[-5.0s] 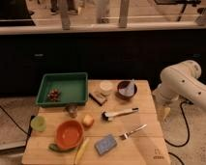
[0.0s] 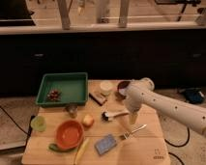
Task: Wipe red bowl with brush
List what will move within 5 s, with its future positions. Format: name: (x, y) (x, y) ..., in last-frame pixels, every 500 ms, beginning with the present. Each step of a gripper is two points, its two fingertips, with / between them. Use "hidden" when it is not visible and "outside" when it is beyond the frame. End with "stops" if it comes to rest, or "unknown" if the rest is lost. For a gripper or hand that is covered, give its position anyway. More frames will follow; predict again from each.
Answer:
robot's right gripper: (131, 124)/(123, 105) (131, 123)/(123, 105) (132, 122)/(122, 104) (131, 122)/(122, 104) (131, 122)/(122, 105) (132, 122)/(122, 105) (129, 122)/(119, 105) (127, 121)/(118, 107) (123, 117)/(120, 112) (121, 114)/(121, 113) (123, 112)/(123, 111)

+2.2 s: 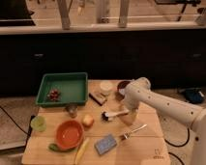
white dish brush with black bristles: (119, 114) (119, 114) (120, 114) (120, 113) (121, 113) (121, 112) (120, 112) (115, 113) (111, 114) (106, 116) (102, 117)
robot's right gripper: (131, 122)/(122, 105) (130, 122)/(121, 105) (128, 122)/(118, 105) (125, 119)/(119, 109) (122, 115)/(121, 113) (122, 113)/(121, 112) (124, 112)/(123, 111) (125, 111)/(124, 110) (125, 111)/(124, 110) (123, 111)/(122, 110) (118, 114)/(117, 113)

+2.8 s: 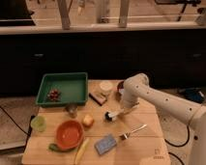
white dish brush with black bristles: (121, 112) (117, 113) (112, 114) (108, 115) (103, 116) (99, 117) (95, 118) (90, 119) (86, 120) (81, 121) (77, 122)
robot's right gripper: (123, 112)/(123, 111) (125, 111)/(124, 110) (126, 111)/(125, 110) (124, 111)/(123, 110) (120, 112)/(119, 111) (113, 115)/(112, 114) (105, 116)/(103, 115) (95, 119)/(94, 118) (87, 120)/(86, 119) (84, 120)/(83, 119) (82, 119)/(81, 118)

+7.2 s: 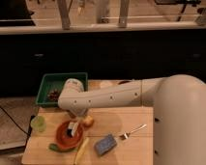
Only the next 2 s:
robot's right gripper: (84, 118)/(83, 118) (81, 116)/(80, 115) (72, 122)/(71, 121) (82, 126)/(81, 126) (87, 119)/(86, 119)

